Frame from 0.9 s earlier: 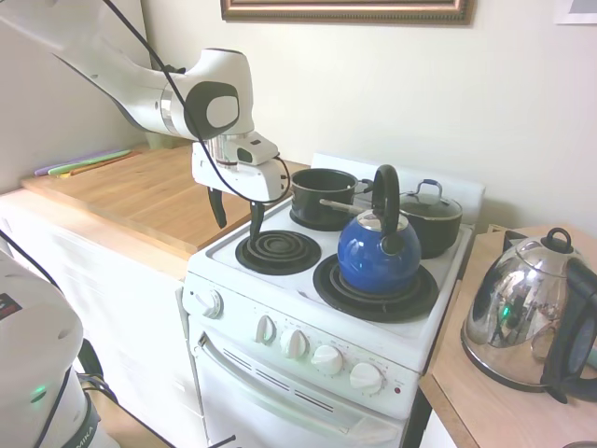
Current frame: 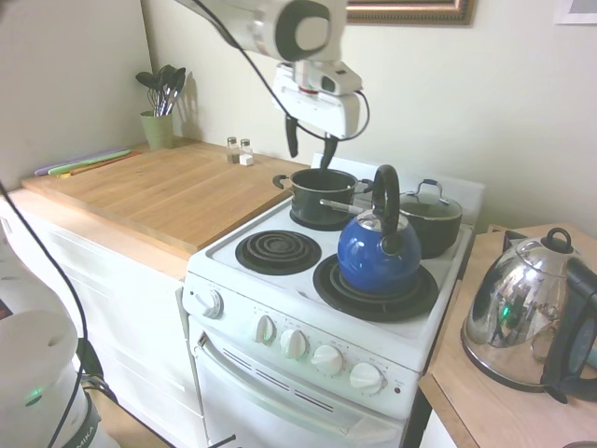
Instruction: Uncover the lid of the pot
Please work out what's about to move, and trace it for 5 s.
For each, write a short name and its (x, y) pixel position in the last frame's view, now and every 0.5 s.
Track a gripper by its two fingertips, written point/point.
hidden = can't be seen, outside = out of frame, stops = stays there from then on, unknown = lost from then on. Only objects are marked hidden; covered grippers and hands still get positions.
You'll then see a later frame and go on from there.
glass pot lid: (428, 203) (428, 203) (428, 203) (428, 203) (428, 203) (429, 203) (431, 203) (441, 187) (446, 130) (386, 81) (270, 103)
robot gripper: (294, 157)/(323, 170) (350, 160)/(372, 173) (395, 171)/(410, 185) (416, 181)/(426, 194) (421, 187)/(426, 196) (421, 191)/(424, 197) (422, 191)/(425, 196) (438, 175)/(441, 180) (444, 118)/(448, 122) (383, 70)/(387, 73) (270, 94)/(275, 95)

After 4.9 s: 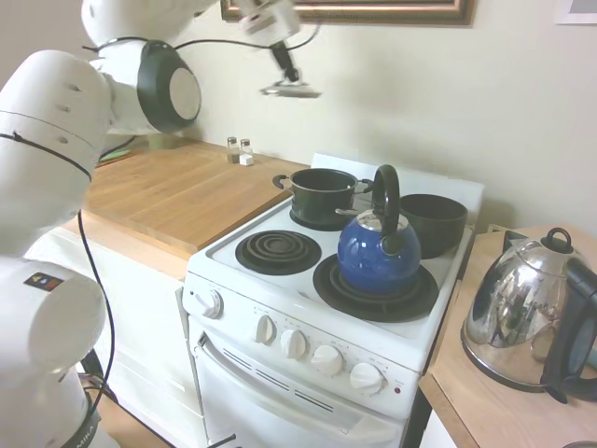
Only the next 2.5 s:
glass pot lid: (291, 89) (213, 144) (207, 172) (223, 185) (228, 188) (229, 188)
robot gripper: (291, 78)/(296, 80) (213, 137)/(218, 137) (206, 166)/(211, 166) (220, 180)/(225, 180) (221, 182)/(231, 181) (220, 182)/(233, 181)

